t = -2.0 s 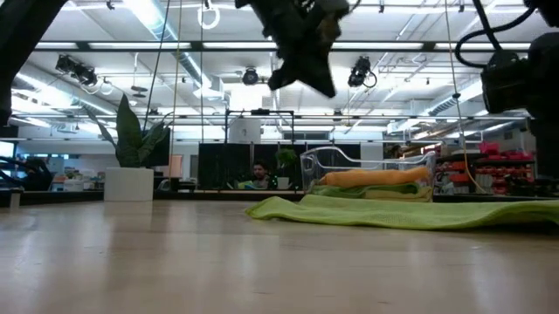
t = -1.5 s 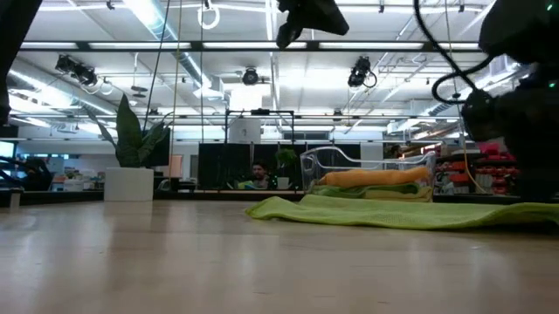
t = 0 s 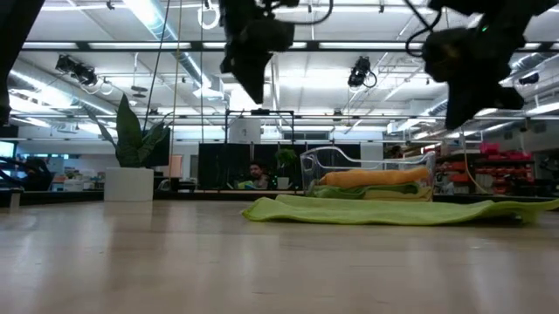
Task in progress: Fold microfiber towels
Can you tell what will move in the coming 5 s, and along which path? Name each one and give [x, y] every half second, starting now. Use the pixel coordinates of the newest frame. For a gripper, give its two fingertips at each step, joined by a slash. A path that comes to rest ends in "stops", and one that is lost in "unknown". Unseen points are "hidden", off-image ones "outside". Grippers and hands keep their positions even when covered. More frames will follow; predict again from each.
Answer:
green microfiber towel: [399, 211] [399, 211] [399, 211] [399, 211] [399, 211] [399, 211] [399, 211] [405, 211] [413, 212] [413, 211] [401, 208]
robot's left gripper: [259, 102]/[260, 102] [237, 152]/[238, 152] [255, 164]/[260, 160] [245, 183]/[252, 178] [253, 204]/[265, 197] [259, 216]/[280, 201] [263, 220]/[286, 203] [278, 227]/[301, 209] [292, 229]/[303, 220] [306, 216]/[306, 216] [301, 204]/[302, 203]
robot's right gripper: [449, 130]/[450, 132] [514, 106]/[515, 108] [513, 130]/[514, 131] [470, 153]/[473, 154] [461, 161]/[464, 162] [460, 171]/[464, 173] [450, 176]/[454, 177] [444, 177]/[448, 178] [471, 208]/[475, 210] [473, 210]/[476, 212] [447, 204]/[448, 205]

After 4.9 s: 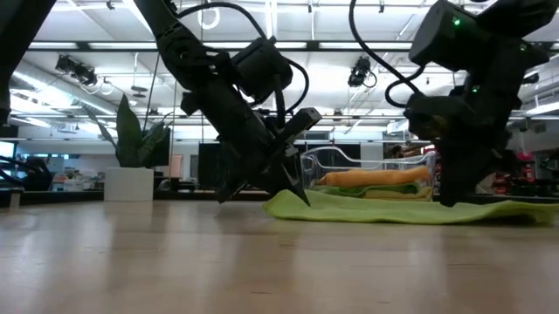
green microfiber towel: [409, 209] [371, 204] [348, 200] [353, 197] [359, 191] [361, 189] [361, 188] [369, 188] [399, 189] [431, 188] [454, 186]
robot's left gripper: [303, 208]/[303, 208] [282, 185]/[282, 185] [284, 172]/[285, 172] [292, 166]/[293, 166] [311, 148]/[312, 148] [327, 133]/[327, 132] [337, 138]/[338, 138] [352, 140]/[353, 139] [394, 145]/[394, 145] [434, 135]/[434, 134] [451, 138]/[451, 137]
robot's right gripper: [448, 204]/[449, 204] [426, 216]/[427, 217] [394, 209]/[394, 209] [437, 182]/[437, 182] [461, 209]/[461, 209] [434, 214]/[434, 214] [424, 180]/[424, 180] [465, 156]/[465, 156] [485, 160]/[486, 160] [503, 174]/[503, 174] [481, 165]/[481, 165]

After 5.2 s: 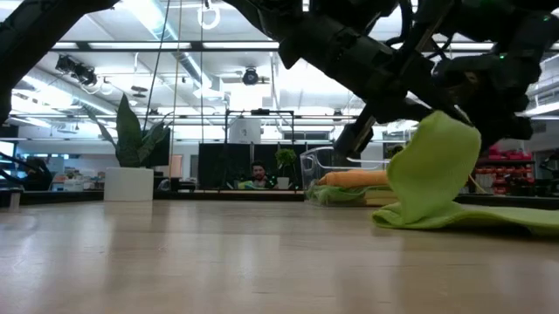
green microfiber towel: [459, 186] [469, 186] [488, 181] [507, 176] [525, 170] [519, 179] [511, 188] [508, 190] [508, 190] [489, 196] [461, 202]
robot's left gripper: [464, 129]/[465, 129] [477, 122]/[477, 121] [504, 85]/[508, 79] [520, 60]/[525, 51] [551, 77]/[555, 71] [513, 124]/[518, 119] [512, 125]/[519, 117] [508, 122]/[513, 117] [508, 122]/[512, 118] [476, 144]/[478, 141] [424, 173]/[428, 169]
robot's right gripper: [468, 160]/[468, 160] [438, 153]/[438, 153] [438, 152]/[438, 152] [428, 156]/[428, 156] [427, 158]/[427, 159] [431, 158]/[431, 158] [494, 124]/[494, 124] outside outside outside outside

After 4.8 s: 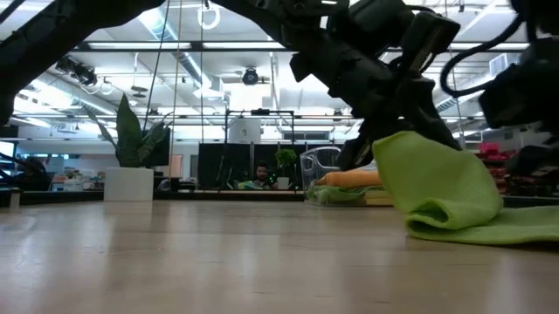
green microfiber towel: [472, 201] [441, 206] [404, 201] [400, 201] [407, 200] [438, 194] [465, 192] [479, 202] [484, 199] [501, 198] [507, 205]
robot's left gripper: [449, 158]/[455, 152] [395, 165]/[398, 162] [369, 166]/[371, 165] [367, 170]/[369, 169] [381, 166]/[383, 164] [428, 135]/[433, 130] [444, 123]/[451, 116] [489, 129]/[503, 111] [495, 116]/[506, 100] [427, 161]/[431, 157] [457, 148]/[461, 145]
robot's right gripper: outside [526, 235]/[526, 235] [458, 221]/[458, 221] [447, 216]/[446, 216] [514, 212]/[509, 214] [531, 186]/[529, 187] [523, 184]/[523, 185] [525, 186]/[525, 186] [515, 129]/[515, 129] [526, 164]/[526, 164] outside

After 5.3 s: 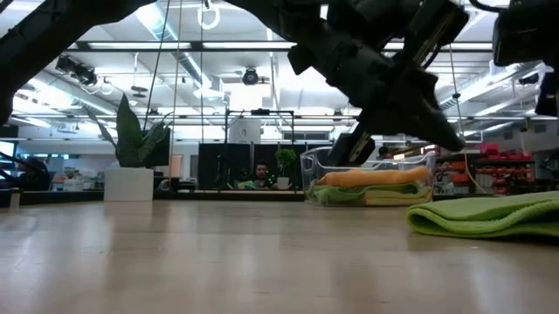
green microfiber towel: [502, 216] [502, 216] [502, 216] [502, 216] [514, 218] [534, 217] [545, 211] [546, 212] [548, 216] [544, 216] [512, 214]
robot's left gripper: [456, 149]/[458, 146] [401, 163]/[405, 157] [398, 192]/[415, 177] [402, 210]/[430, 185] [436, 227]/[469, 198] [460, 232]/[493, 200] [497, 245]/[526, 215] [490, 254]/[511, 236] [490, 261]/[511, 245] [503, 248]/[504, 246] [440, 234]/[441, 233]
robot's right gripper: outside outside outside outside outside outside outside outside outside outside [548, 42]/[547, 44]

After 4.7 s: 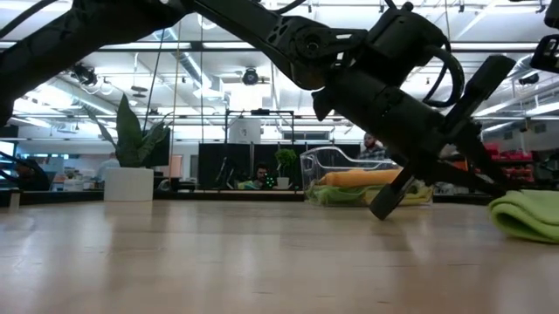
green microfiber towel: [542, 216] [497, 213] [476, 212] [479, 212] [482, 212] [490, 212] [491, 212] [495, 212] [499, 210] stops
robot's left gripper: [498, 244]/[500, 242] [408, 226]/[409, 226] [396, 221]/[405, 217] [391, 223]/[414, 210] [403, 237]/[426, 223] [419, 229]/[438, 215] [422, 228]/[440, 214] [426, 226]/[444, 211] [433, 224]/[457, 201] [434, 237]/[461, 214] [438, 237]/[462, 217]
robot's right gripper: outside [527, 52]/[526, 54] [522, 54]/[522, 56] [522, 54]/[522, 56] outside outside outside outside outside outside [557, 224]/[557, 224]

